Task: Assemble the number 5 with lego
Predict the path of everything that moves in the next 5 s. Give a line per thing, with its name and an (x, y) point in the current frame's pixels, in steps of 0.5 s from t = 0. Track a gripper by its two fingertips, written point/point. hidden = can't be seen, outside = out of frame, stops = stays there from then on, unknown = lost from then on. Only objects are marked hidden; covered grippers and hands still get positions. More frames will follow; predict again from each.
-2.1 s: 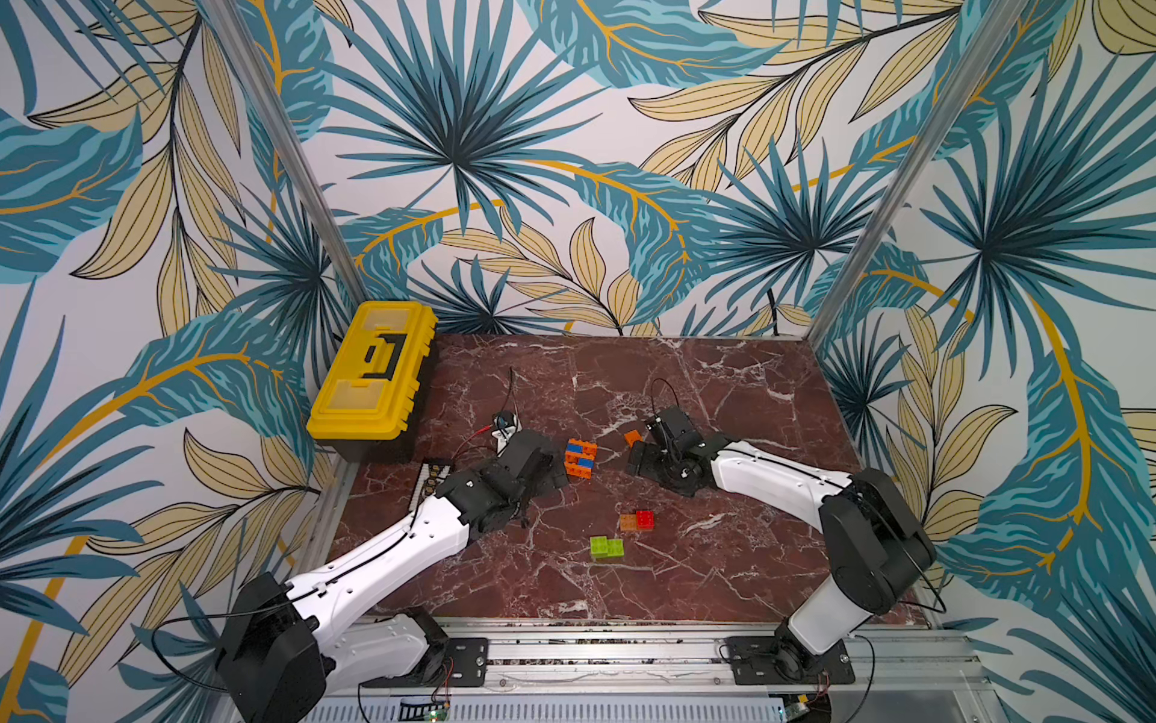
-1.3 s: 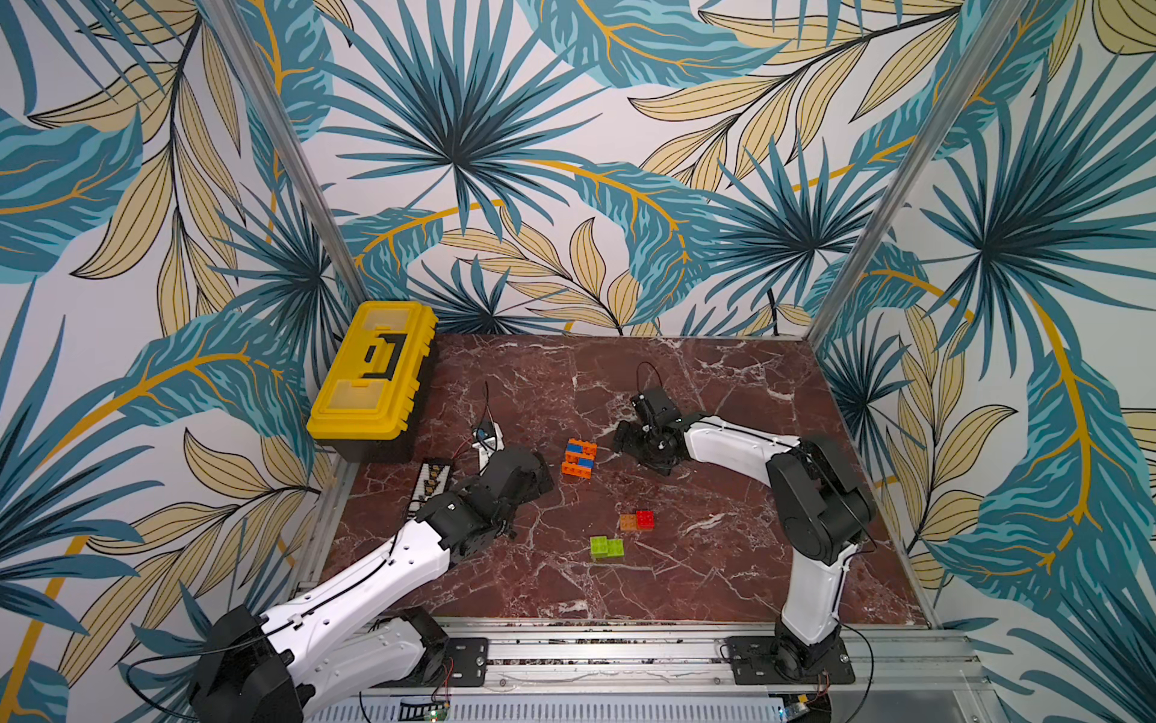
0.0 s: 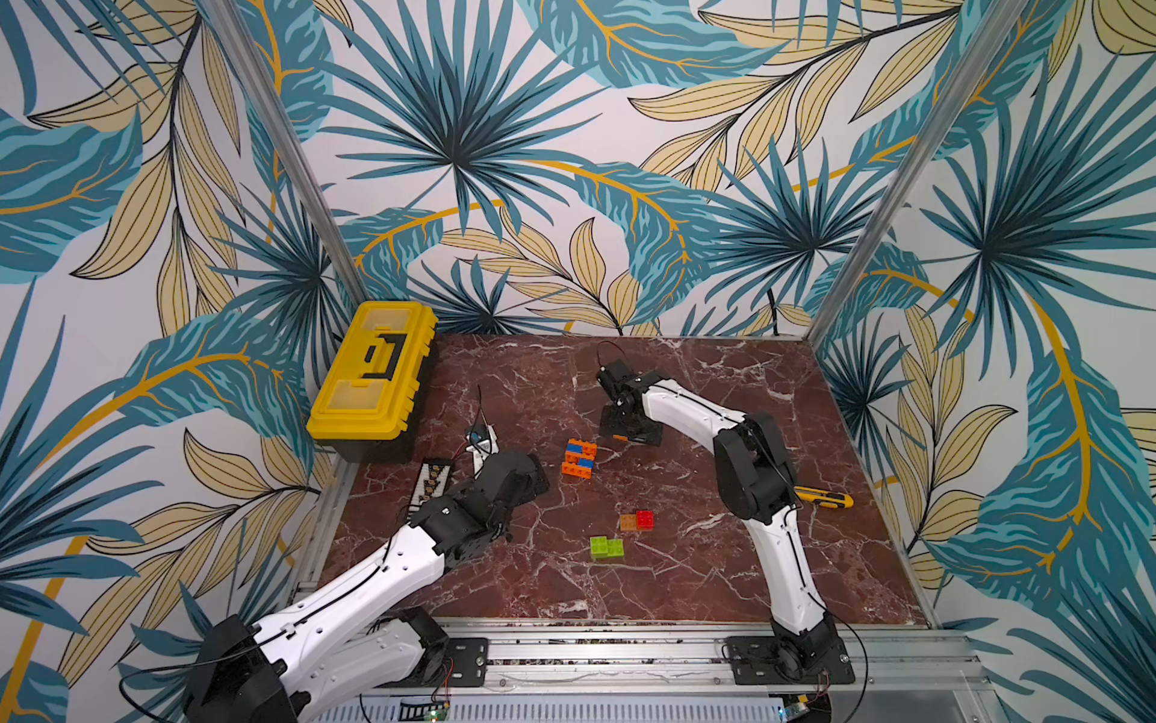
orange lego brick: (627, 434) (627, 434) (633, 437) (650, 443) hidden hidden hidden hidden hidden hidden hidden
robot's left gripper: (491, 478)/(537, 461) (489, 481)/(534, 463) (491, 482)/(536, 464) (505, 485)/(549, 471) (521, 495)/(563, 480) (527, 502)/(568, 487) (530, 506)/(570, 491) (518, 520)/(559, 502) (505, 524)/(546, 504) stops
robot's right gripper: (610, 433)/(647, 440) (614, 431)/(645, 438) (617, 433)/(643, 437) (639, 444)/(668, 449) (643, 496)/(674, 502) (637, 506)/(668, 512) (630, 520)/(662, 524) (619, 531)/(652, 533) (596, 538)/(629, 537) stops

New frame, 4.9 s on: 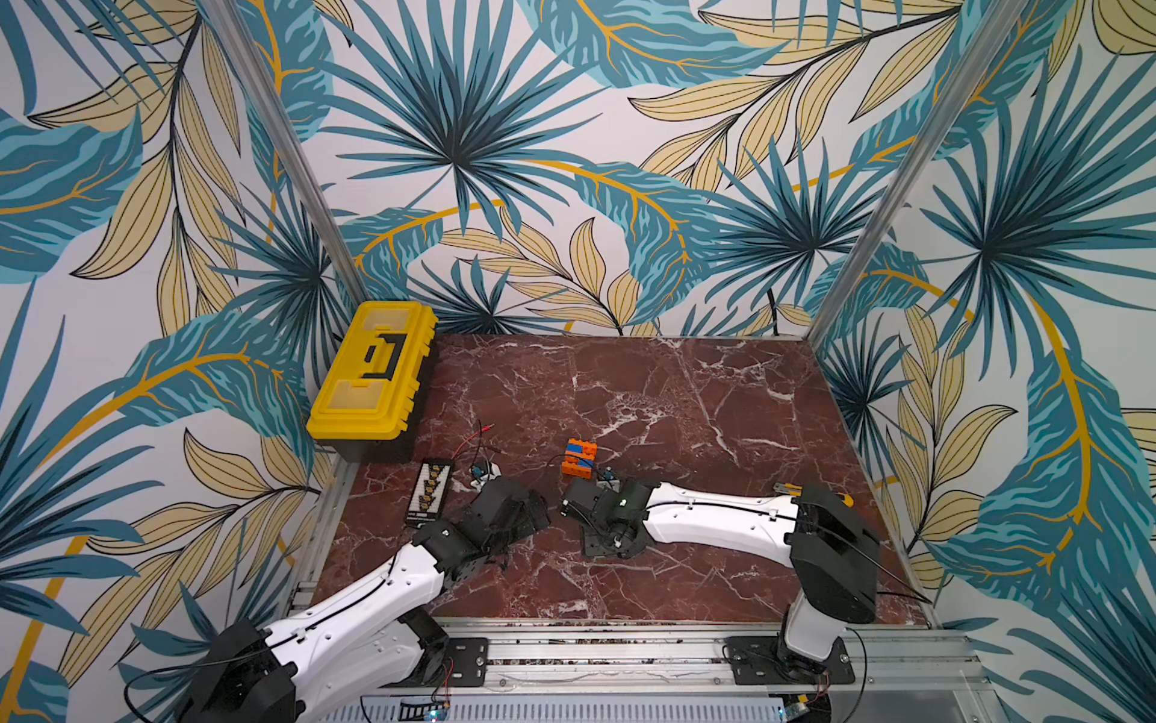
robot's right gripper: (590, 543)/(622, 541) (591, 543)/(623, 542) (592, 544)/(624, 542) (592, 545)/(625, 543) (593, 546)/(625, 544) (593, 545)/(625, 543) (617, 554)/(649, 553) (617, 554)/(650, 553) (619, 552)/(657, 552) stops

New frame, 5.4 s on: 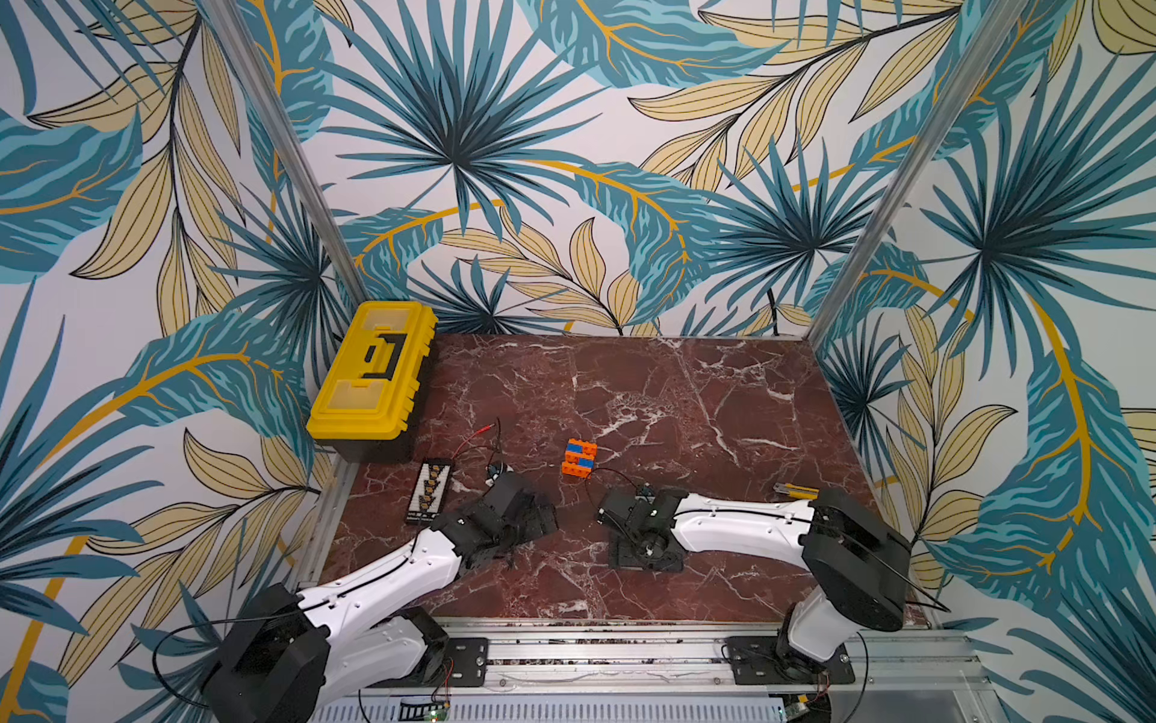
robot's left gripper: (512, 527)/(554, 511) (514, 519)/(557, 504) (525, 503)/(564, 488) (543, 512)/(581, 499) (561, 508)/(597, 496) (573, 503)/(610, 493) stops
robot's right gripper: (618, 558)/(660, 561) (624, 558)/(658, 560) (627, 555)/(660, 557) (643, 526)/(676, 531) (648, 520)/(681, 525) (658, 520)/(690, 527) (666, 525)/(698, 532) (666, 533)/(697, 538) (664, 532)/(698, 538) (666, 532)/(697, 538) (661, 503)/(693, 510)

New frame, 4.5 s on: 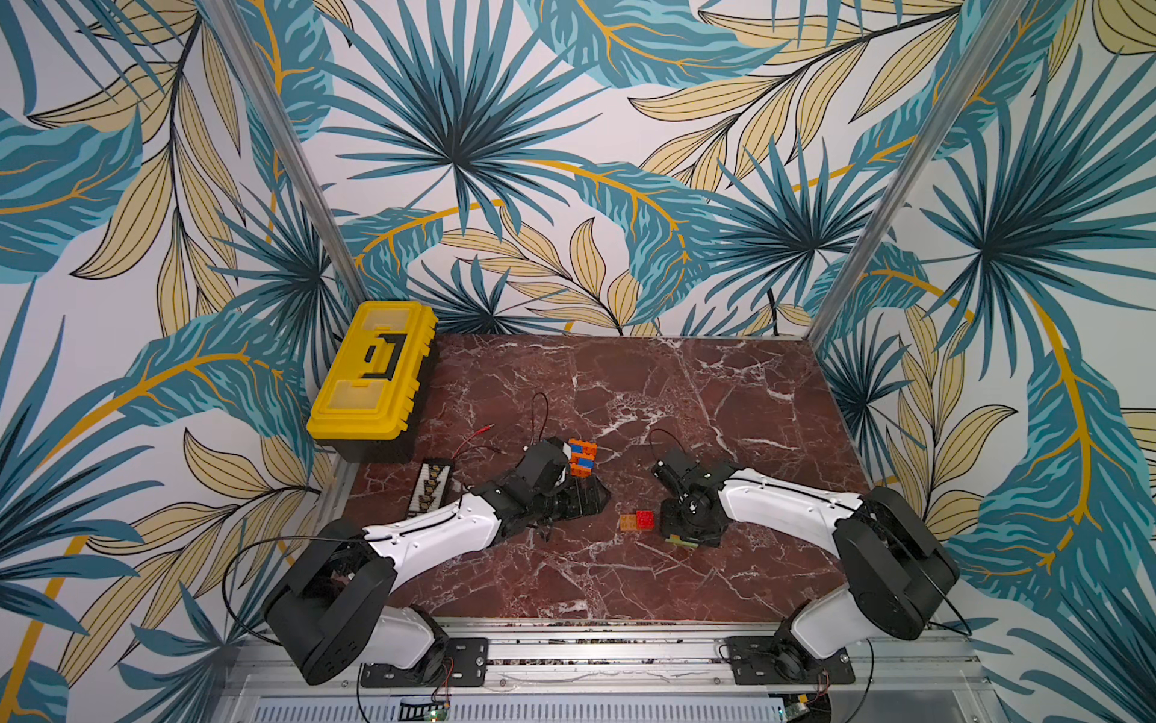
lime green lego brick: (685, 539) (683, 513) (662, 505) (649, 510) (643, 513) stops
robot's left gripper: (572, 506)/(610, 497) (570, 504)/(608, 494) (563, 493)/(602, 483) (557, 494)/(596, 483) stops
robot's right gripper: (666, 532)/(697, 538) (661, 503)/(693, 510) (638, 501)/(670, 504) (629, 507)/(661, 508) (624, 510)/(655, 510) stops

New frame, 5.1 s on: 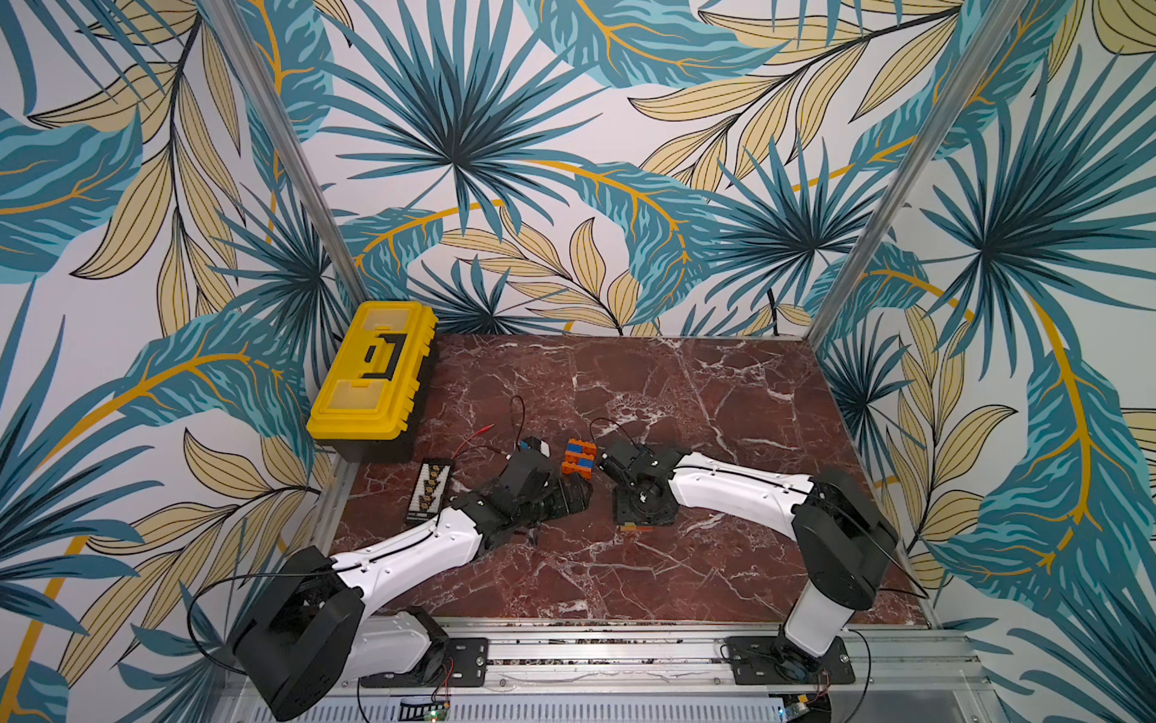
robot's left gripper: (552, 501)/(591, 488) (552, 500)/(591, 488) (552, 501)/(591, 488) (552, 501)/(591, 489) (553, 502)/(592, 490) (559, 506)/(597, 495) (586, 508)/(615, 502) (611, 514)/(633, 510) stops
robot's right gripper: (622, 516)/(653, 517) (622, 517)/(655, 517) (623, 515)/(655, 514) (623, 515)/(654, 515) (623, 515)/(655, 514) (620, 519)/(662, 517) (653, 503)/(691, 513) (648, 506)/(682, 518) (666, 516)/(690, 530) (661, 514)/(681, 529) (655, 512)/(675, 527)

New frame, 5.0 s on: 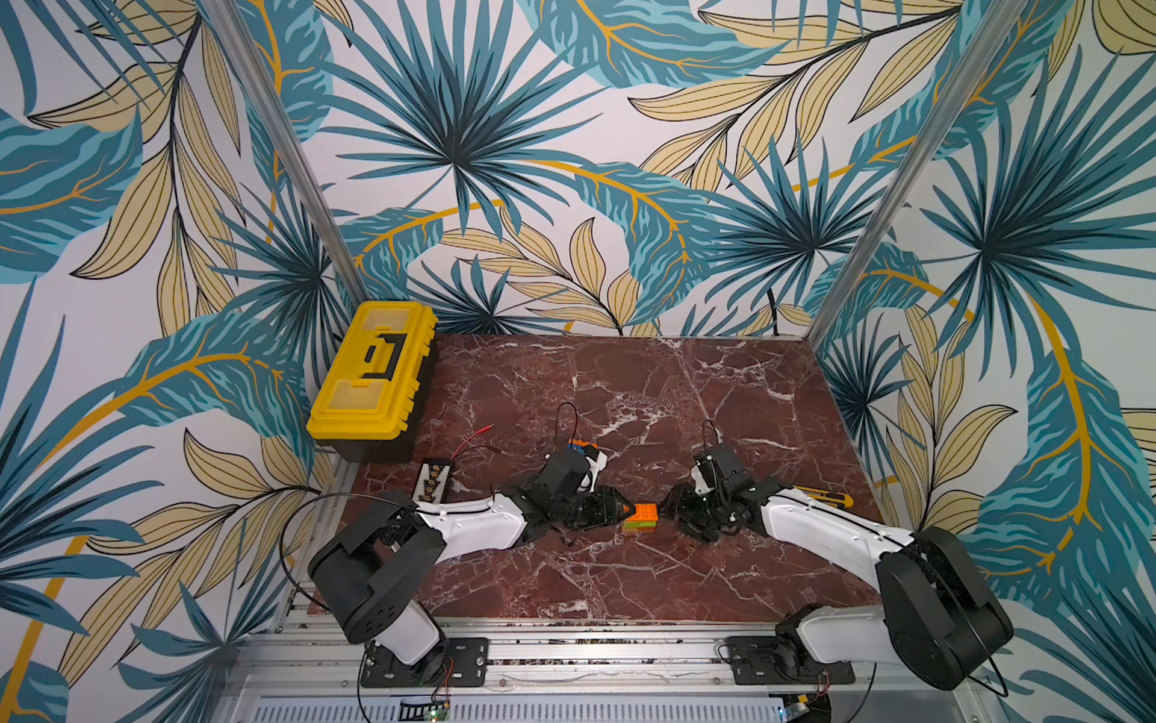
robot's left gripper: (620, 515)/(636, 511) (616, 519)/(634, 514) (614, 519)/(629, 515) (617, 518)/(627, 514) (618, 518)/(628, 514) (618, 518)/(627, 515) (618, 518)/(628, 515) (618, 517)/(628, 514) (609, 515)/(627, 510) (600, 489)/(622, 485) (544, 482)/(575, 474)
robot's right gripper: (655, 512)/(675, 527) (653, 512)/(672, 527) (651, 512)/(670, 527) (651, 512)/(670, 527) (651, 512)/(670, 527) (651, 512)/(670, 527) (652, 512)/(670, 526) (652, 511)/(670, 526) (670, 505)/(693, 521) (664, 481)/(689, 489) (631, 497)/(654, 478)

